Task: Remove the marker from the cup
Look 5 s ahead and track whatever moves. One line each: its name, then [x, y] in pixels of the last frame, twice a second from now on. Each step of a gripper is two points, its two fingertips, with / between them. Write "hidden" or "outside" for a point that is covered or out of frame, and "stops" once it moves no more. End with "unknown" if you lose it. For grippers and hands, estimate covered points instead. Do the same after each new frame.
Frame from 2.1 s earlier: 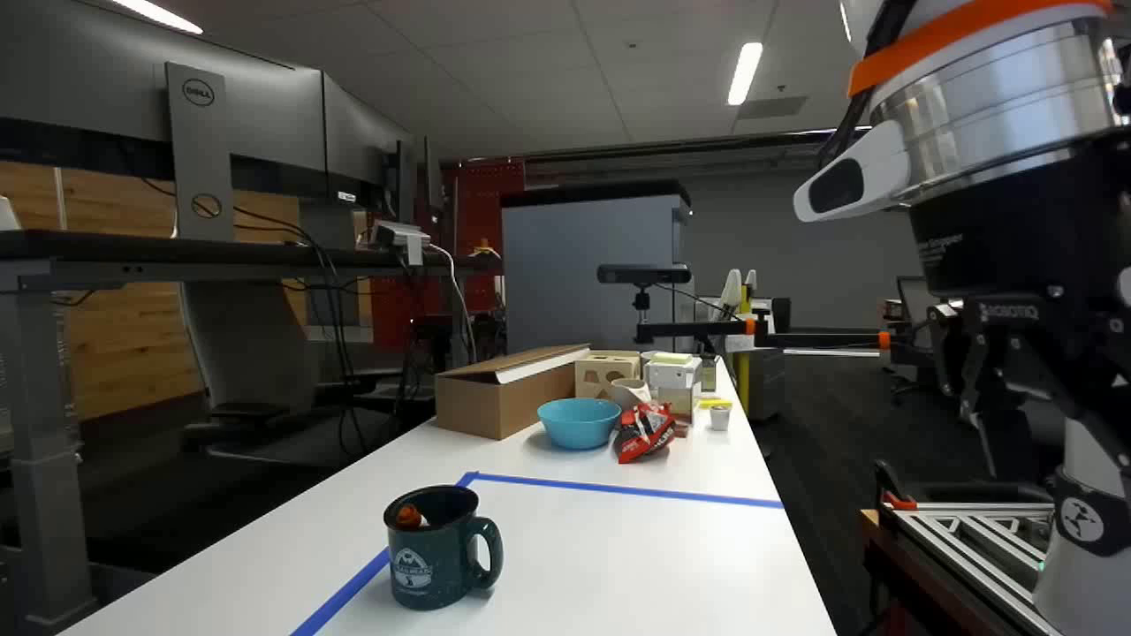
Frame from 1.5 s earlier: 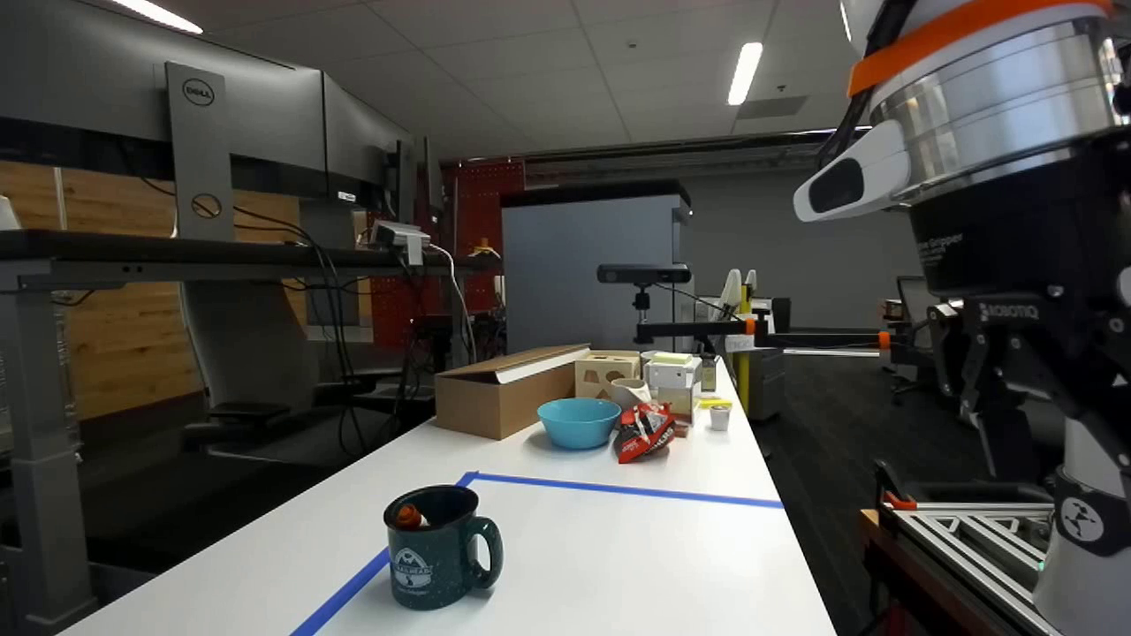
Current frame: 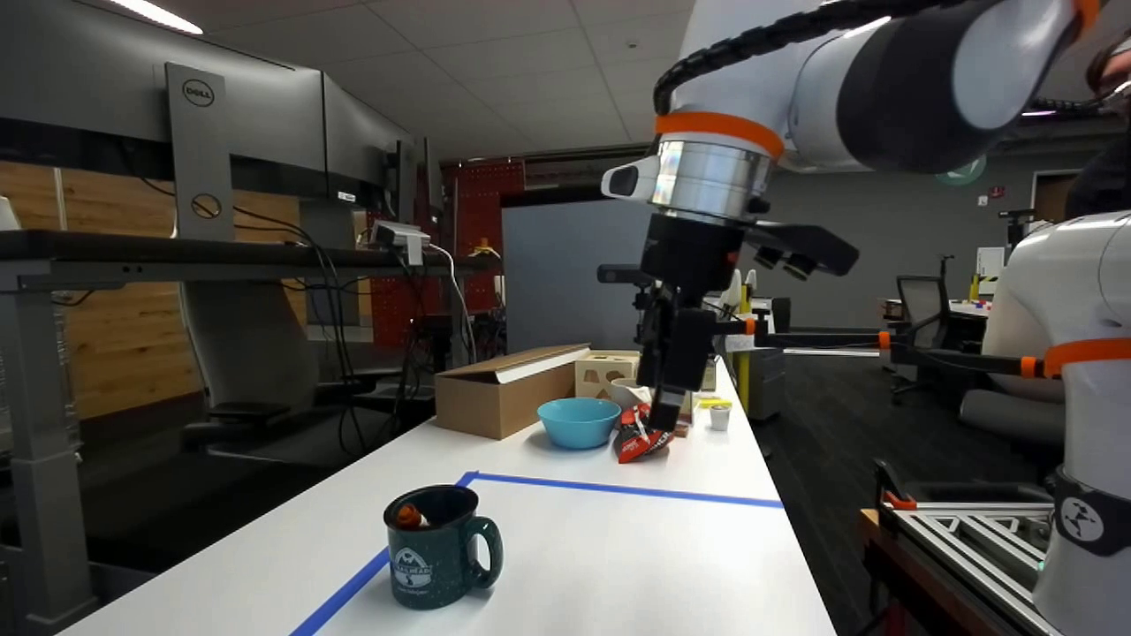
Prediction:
gripper: [643, 386]/[658, 427] [540, 378]/[552, 410] [467, 407]/[490, 434] [462, 410]/[486, 436] [460, 407]/[496, 432] [460, 398]/[509, 420] [442, 428]/[496, 447] [413, 449]/[467, 469] [410, 465]/[457, 480] [417, 480]/[459, 493] [422, 502]/[458, 513]

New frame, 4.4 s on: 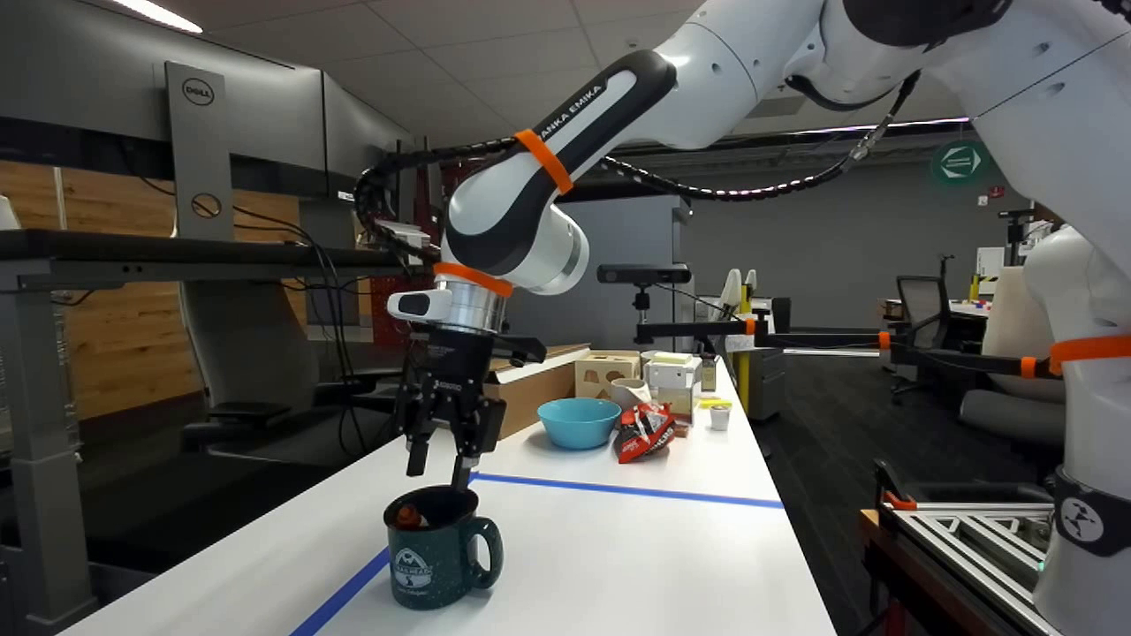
white marker with orange-brown cap: [428, 541] [428, 541] [428, 541] [428, 541] [422, 539] [412, 515] [394, 452] [411, 523] [421, 565] hidden hidden
gripper: [417, 477]/[459, 490] [421, 498]/[458, 509] [417, 511]/[449, 521] [408, 520]/[438, 529] [413, 529]/[424, 533] [403, 513]/[415, 517] [384, 450]/[397, 454] [382, 495]/[400, 499] [432, 606]/[454, 608] outside outside

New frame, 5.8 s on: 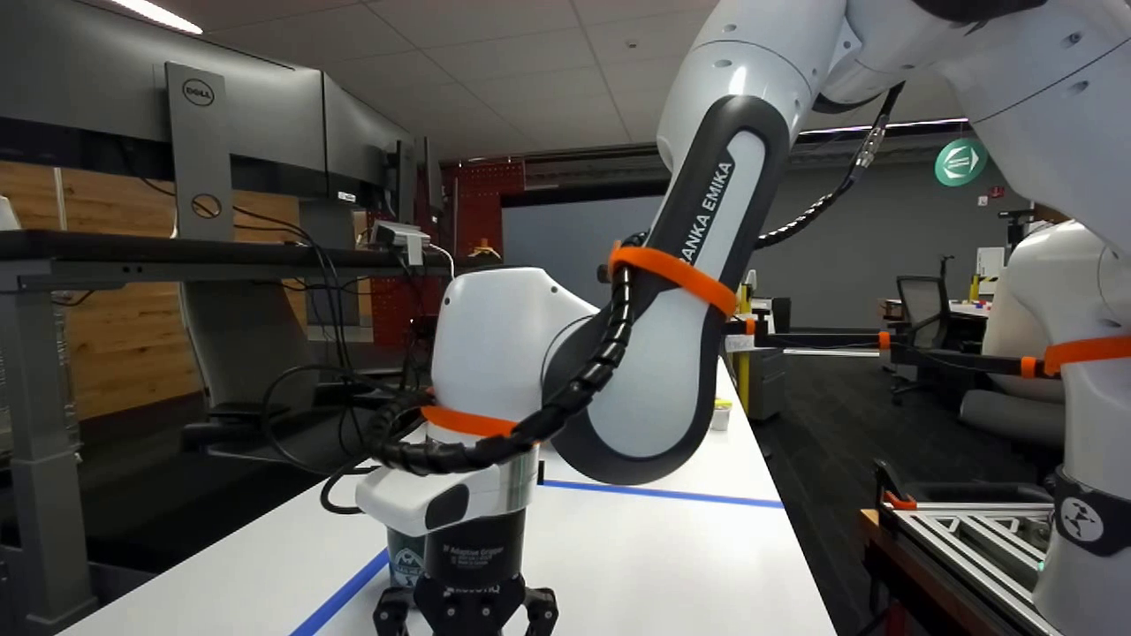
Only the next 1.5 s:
gripper: outside outside [390, 476]/[490, 508] [473, 384]/[549, 419]

